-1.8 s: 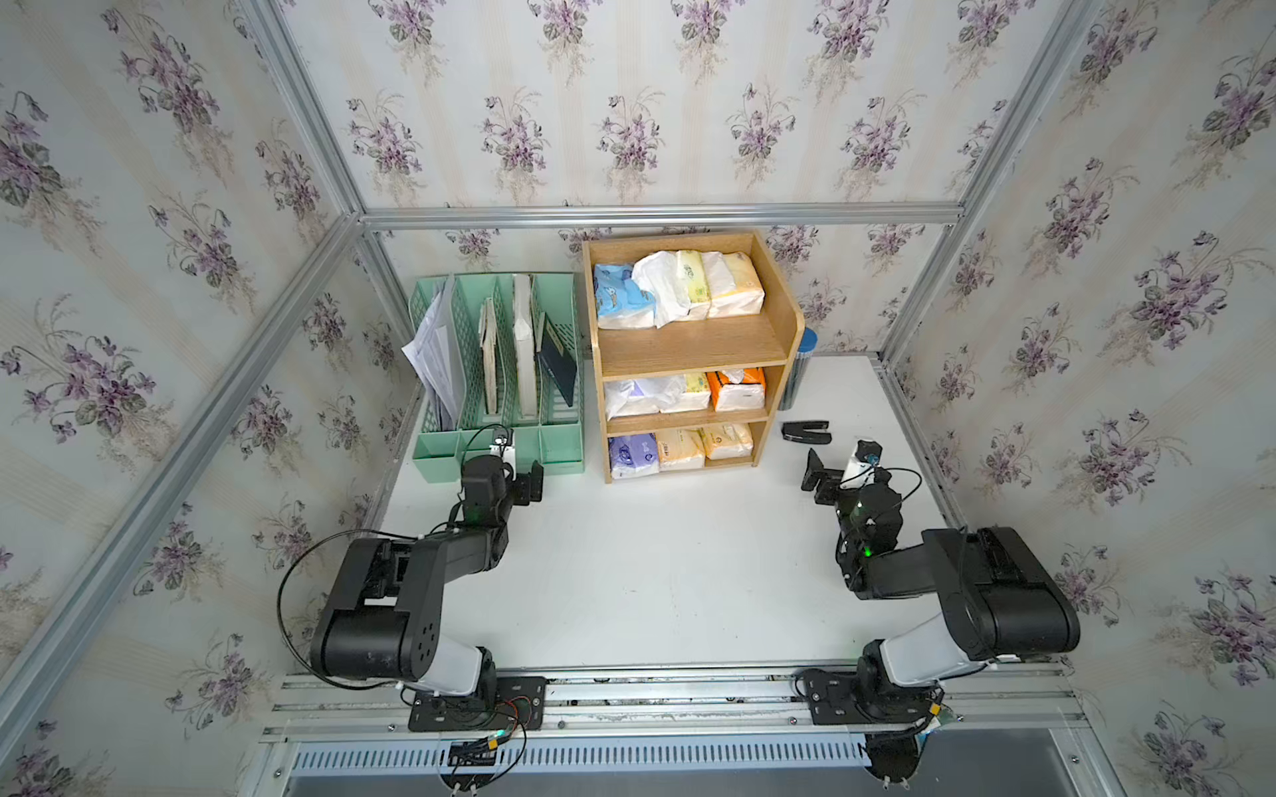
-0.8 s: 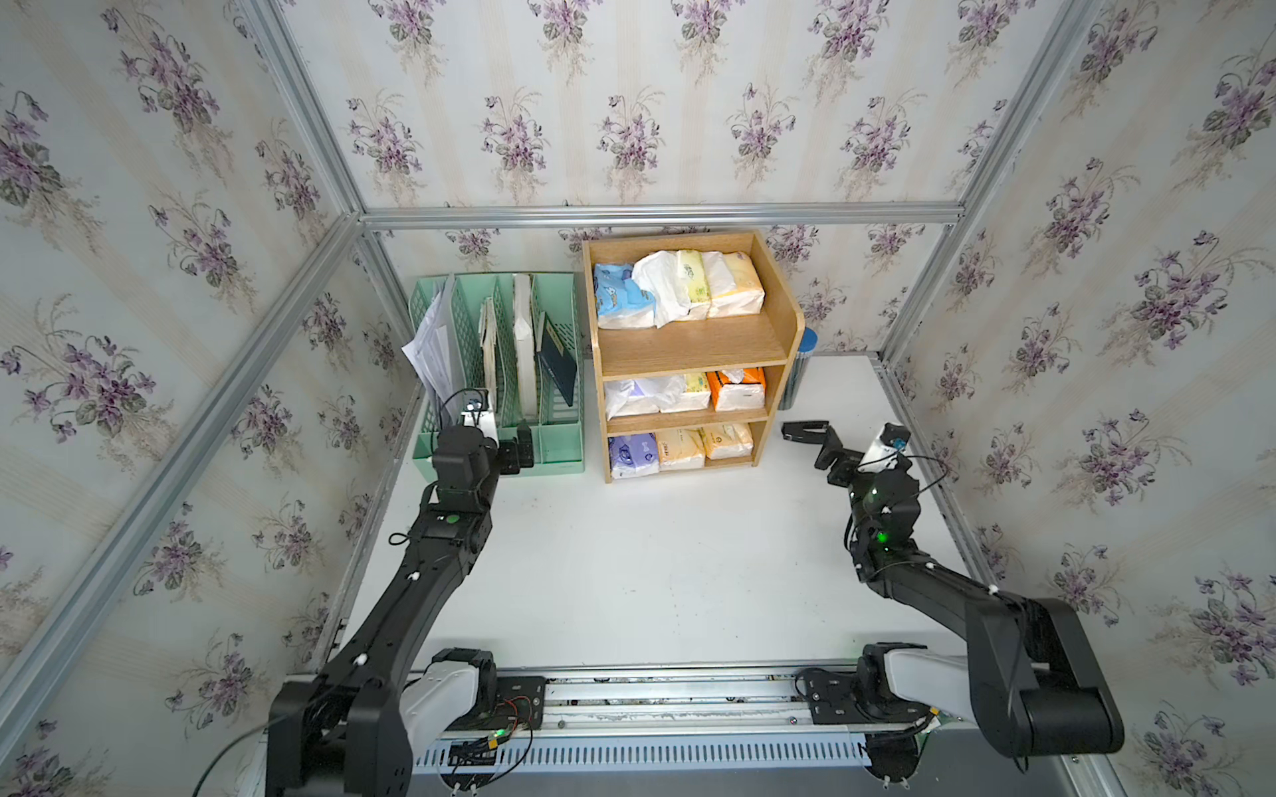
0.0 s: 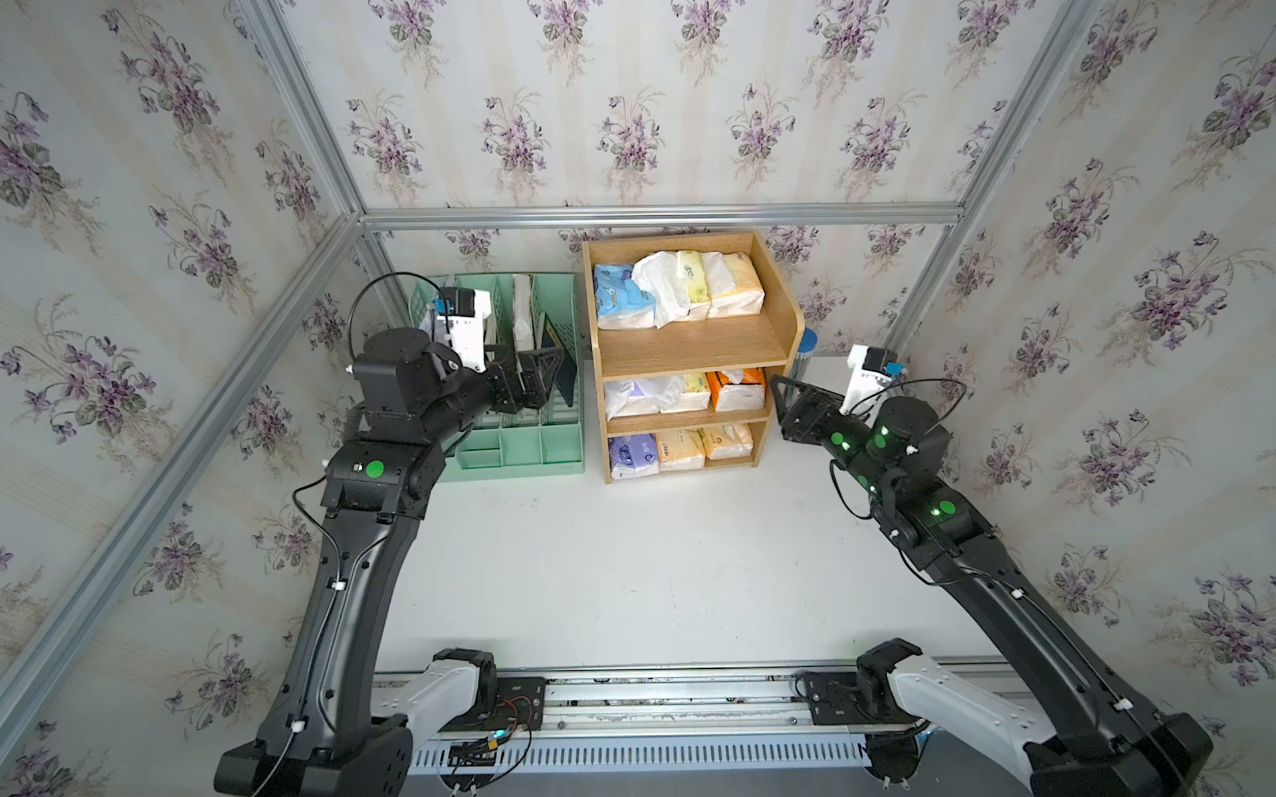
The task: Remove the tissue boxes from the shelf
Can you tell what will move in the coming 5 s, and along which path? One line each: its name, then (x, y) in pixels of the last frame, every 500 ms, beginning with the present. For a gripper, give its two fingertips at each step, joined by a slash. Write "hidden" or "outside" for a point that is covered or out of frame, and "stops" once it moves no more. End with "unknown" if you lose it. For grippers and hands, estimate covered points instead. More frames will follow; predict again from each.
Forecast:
blue tissue pack: (624, 295) (624, 295) (624, 295) (623, 294) (623, 296) (625, 313) (628, 330) (630, 343) (631, 349) stops
yellow tissue pack: (680, 285) (680, 285) (680, 285) (679, 284) (678, 285) (680, 295) (681, 305) (682, 313) (683, 318) stops
robot's left gripper: (508, 346)/(560, 350) (539, 330)/(581, 337) (545, 342)/(589, 352) (534, 350)/(581, 364) (531, 355)/(579, 368) (526, 356)/(573, 369) (518, 355)/(566, 366) (517, 354)/(566, 363) (568, 412)/(604, 414) (611, 404)/(647, 394) (638, 381)/(640, 380)
robot's right gripper: (771, 378)/(802, 387) (665, 323)/(697, 333) (634, 306)/(666, 318) (623, 302)/(653, 316) (625, 300)/(639, 308) (629, 316)/(631, 317) (643, 345)/(645, 346) (649, 358)/(651, 358) (645, 366)/(647, 366) (655, 373)/(656, 373) (656, 380)/(657, 380)

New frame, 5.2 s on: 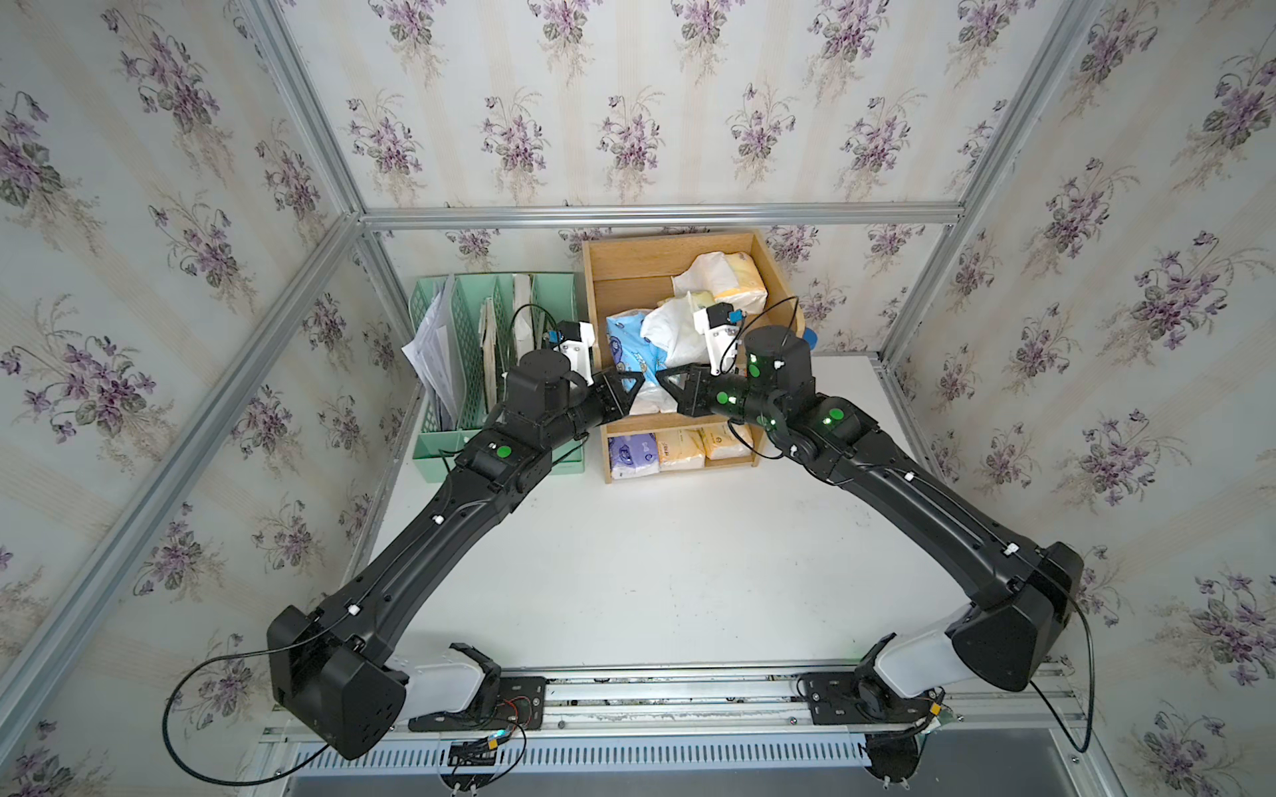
blue tissue pack: (638, 351) (638, 345) (624, 366) (604, 455) (594, 551) (591, 562) stops
yellow tissue pack: (686, 327) (696, 325) (691, 322) (688, 321) (690, 321) (688, 324) (688, 325) (687, 324) (686, 324) (687, 333) (671, 367)
robot's left gripper: (637, 377)/(640, 375) (626, 371)/(630, 370) (606, 384)/(611, 383) (585, 493)/(589, 493) (580, 575)/(583, 575) (554, 592)/(591, 588) (548, 547)/(593, 545) (563, 517)/(610, 520) (564, 513)/(610, 515) (562, 507)/(608, 509) (556, 504)/(602, 508)
robot's right gripper: (656, 377)/(658, 377) (674, 355)/(701, 357) (688, 333)/(712, 339) (698, 319)/(721, 326) (714, 338)/(740, 344) (717, 336)/(746, 342) (721, 325)/(757, 333) (714, 318)/(748, 325) (702, 326)/(725, 329) (711, 336)/(717, 337) (699, 371)/(704, 371)

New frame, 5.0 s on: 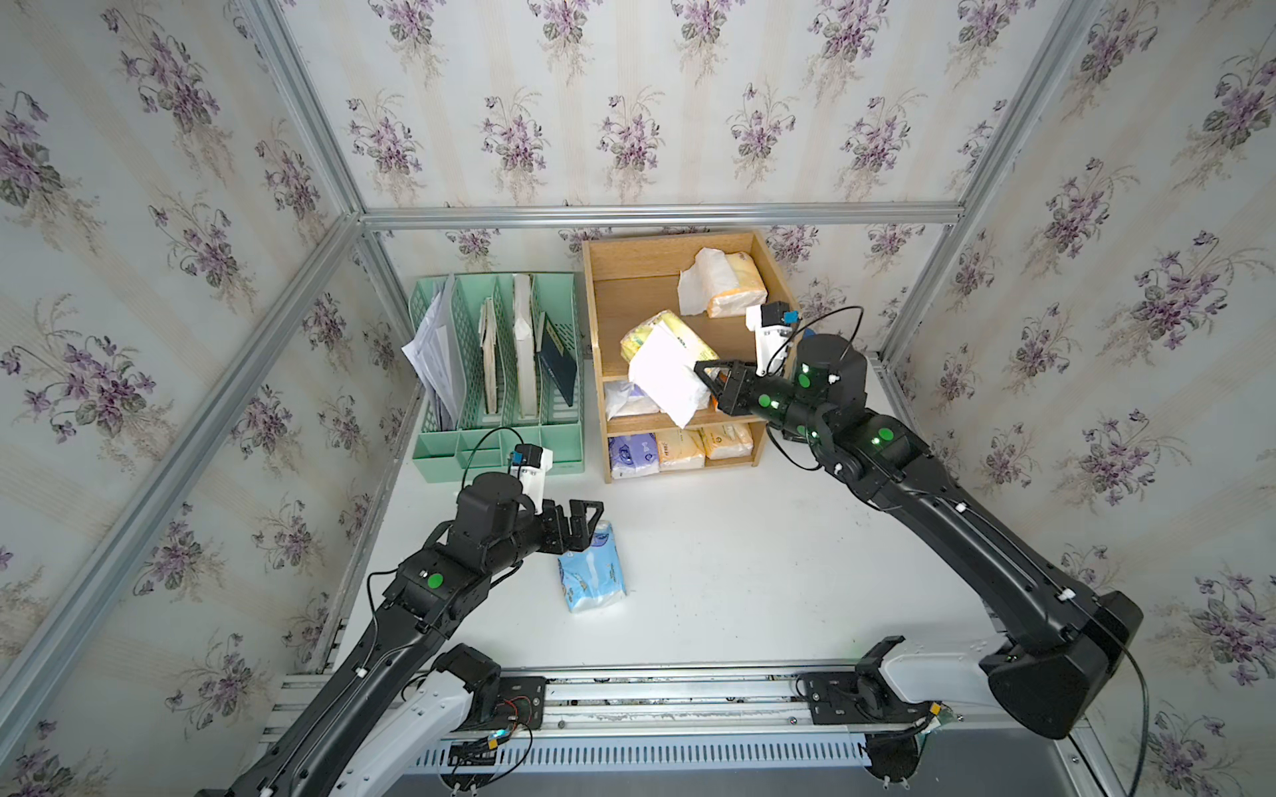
yellow tissue pack: (670, 359) (688, 484) (688, 539) (690, 560) (688, 560) (671, 562) stops
robot's left gripper: (556, 504)/(602, 507) (549, 543)/(593, 542) (542, 561)/(586, 554) (545, 556)/(589, 549) (551, 557)/(595, 553) (554, 549)/(597, 547) (567, 537)/(611, 536) (568, 524)/(612, 524) (577, 443)/(625, 450) (603, 424)/(649, 432) (610, 437)/(654, 446)
robot's right gripper: (699, 366)/(704, 366) (714, 489)/(719, 489) (714, 546)/(721, 547) (717, 532)/(741, 535) (714, 557)/(728, 559) (688, 561)/(703, 562) (683, 548)/(699, 549) (662, 539)/(677, 539) (670, 401)/(697, 403) (710, 298)/(744, 314) (716, 282)/(749, 301)

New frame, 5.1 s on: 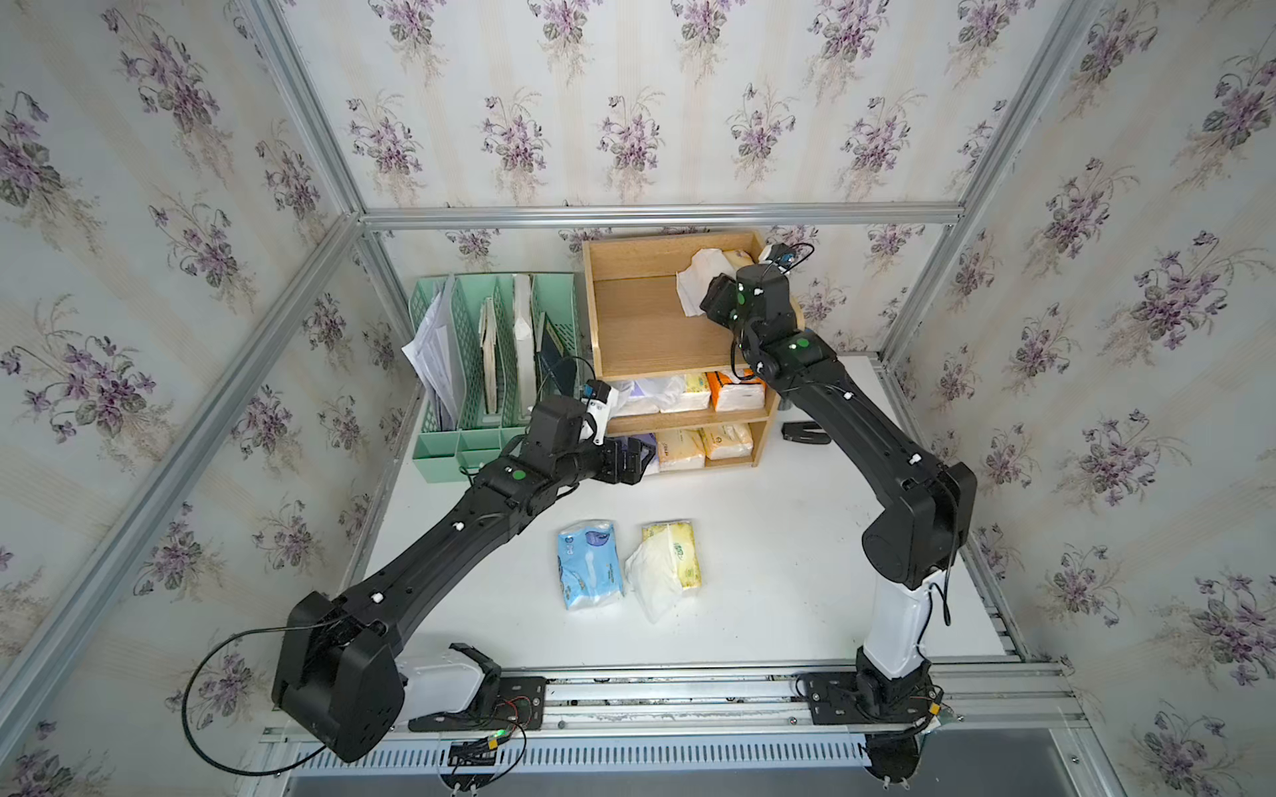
pale orange tissue pack: (726, 281) (706, 283) (672, 309) (671, 309) (668, 310) (673, 315) (702, 330) (745, 438) (754, 531) (749, 555) (746, 560)
robot's left gripper: (610, 442)/(654, 451) (608, 443)/(651, 453) (605, 443)/(649, 451) (604, 445)/(648, 454) (599, 452)/(644, 462) (600, 453)/(645, 462) (591, 448)/(637, 456) (591, 495)/(639, 506) (560, 533)/(610, 540) (542, 538)/(594, 540) (535, 550)/(587, 552)
robot's right gripper: (714, 281)/(746, 299) (710, 289)/(717, 293) (669, 310)/(699, 320) (702, 288)/(729, 297) (684, 303)/(711, 310) (699, 311)/(703, 312) (739, 312)/(742, 313) (785, 447)/(788, 448) (786, 534)/(789, 535) (778, 540)/(797, 548) (770, 533)/(793, 542)

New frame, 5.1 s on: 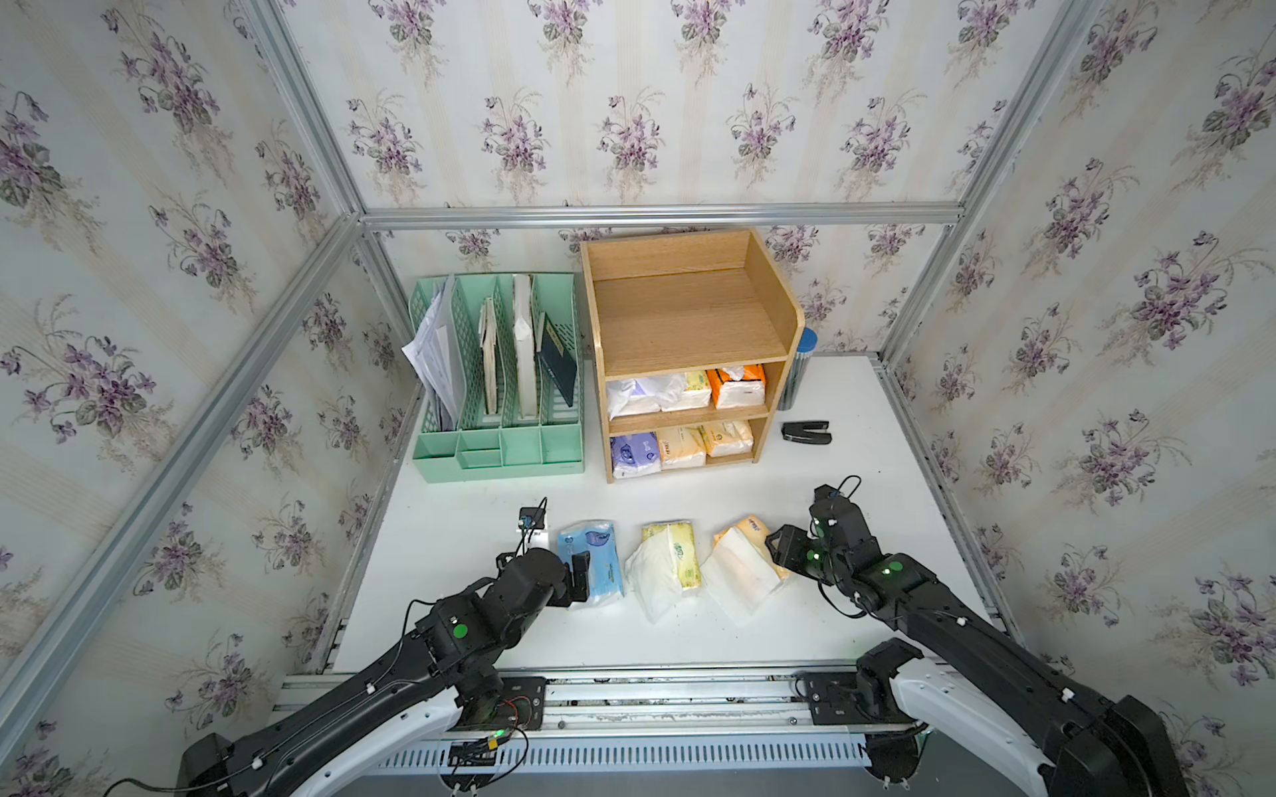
pale orange tissue pack: (746, 560) (731, 558) (728, 558) (712, 563) stops
robot's left gripper: (537, 553)/(588, 556) (555, 557)/(604, 562) (546, 548)/(596, 551) (565, 554)/(613, 559) (571, 531)/(620, 537) (580, 482)/(631, 490) (603, 463)/(651, 470) (608, 462)/(655, 468) (612, 462)/(659, 469) (612, 471)/(658, 478) (612, 477)/(657, 484)
robot's right gripper: (767, 540)/(789, 549) (740, 560)/(758, 568) (751, 533)/(775, 542) (720, 549)/(739, 555) (716, 517)/(738, 521) (728, 451)/(748, 459) (744, 396)/(762, 413) (737, 383)/(754, 402) (731, 380)/(747, 402) (728, 374)/(744, 396) (734, 378)/(741, 387)

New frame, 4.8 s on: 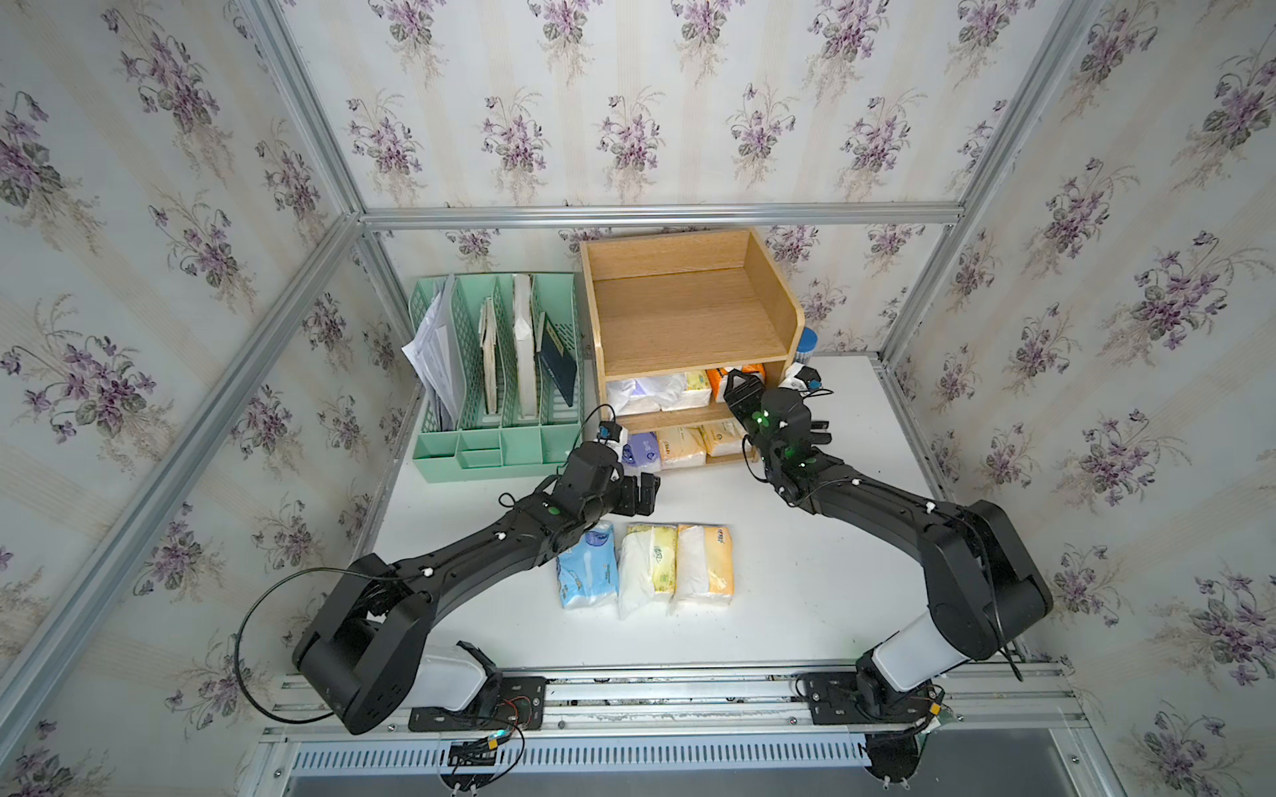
robot's left gripper: (613, 475)/(658, 482) (611, 474)/(657, 481) (608, 468)/(654, 474) (574, 460)/(621, 464) (579, 456)/(624, 462) (584, 458)/(628, 464) (584, 458)/(628, 464) (574, 455)/(620, 458) stops
robot's right gripper: (731, 372)/(743, 390) (745, 390)/(747, 392) (734, 381)/(750, 401) (671, 400)/(686, 414) (652, 391)/(670, 402) (639, 388)/(659, 398) (644, 393)/(646, 394) (650, 411)/(654, 412) (647, 412)/(669, 415) (640, 411)/(659, 418) (648, 413)/(651, 414)

